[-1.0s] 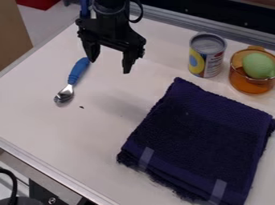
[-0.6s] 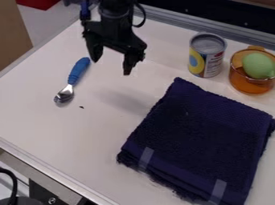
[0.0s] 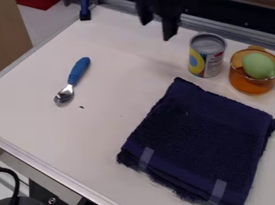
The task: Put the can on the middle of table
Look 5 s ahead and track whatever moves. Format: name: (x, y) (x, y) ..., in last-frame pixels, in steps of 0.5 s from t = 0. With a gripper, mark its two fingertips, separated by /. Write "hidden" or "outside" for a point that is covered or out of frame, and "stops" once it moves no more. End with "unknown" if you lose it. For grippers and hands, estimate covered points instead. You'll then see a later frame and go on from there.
tin can with colorful label: (207, 55) (207, 55) (207, 55) (207, 56) (205, 57) (194, 63) (181, 66) (165, 69) (149, 71) (141, 73) (139, 72)
black robot gripper: (144, 25)/(166, 40) (178, 18)/(199, 32) (211, 24)/(232, 39) (219, 29)/(241, 44) (218, 38)/(239, 54) (204, 43)/(224, 59) (185, 44)/(203, 60) (168, 45)/(187, 62) (152, 47)/(170, 65) (138, 53)/(158, 71) (129, 59)/(152, 76)

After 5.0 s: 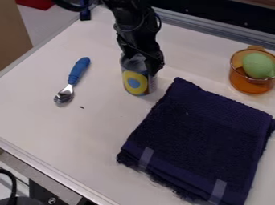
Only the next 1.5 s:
black robot gripper: (129, 59)/(152, 76) (130, 53)/(154, 70) (142, 39)/(169, 54) (147, 47)/(174, 65)

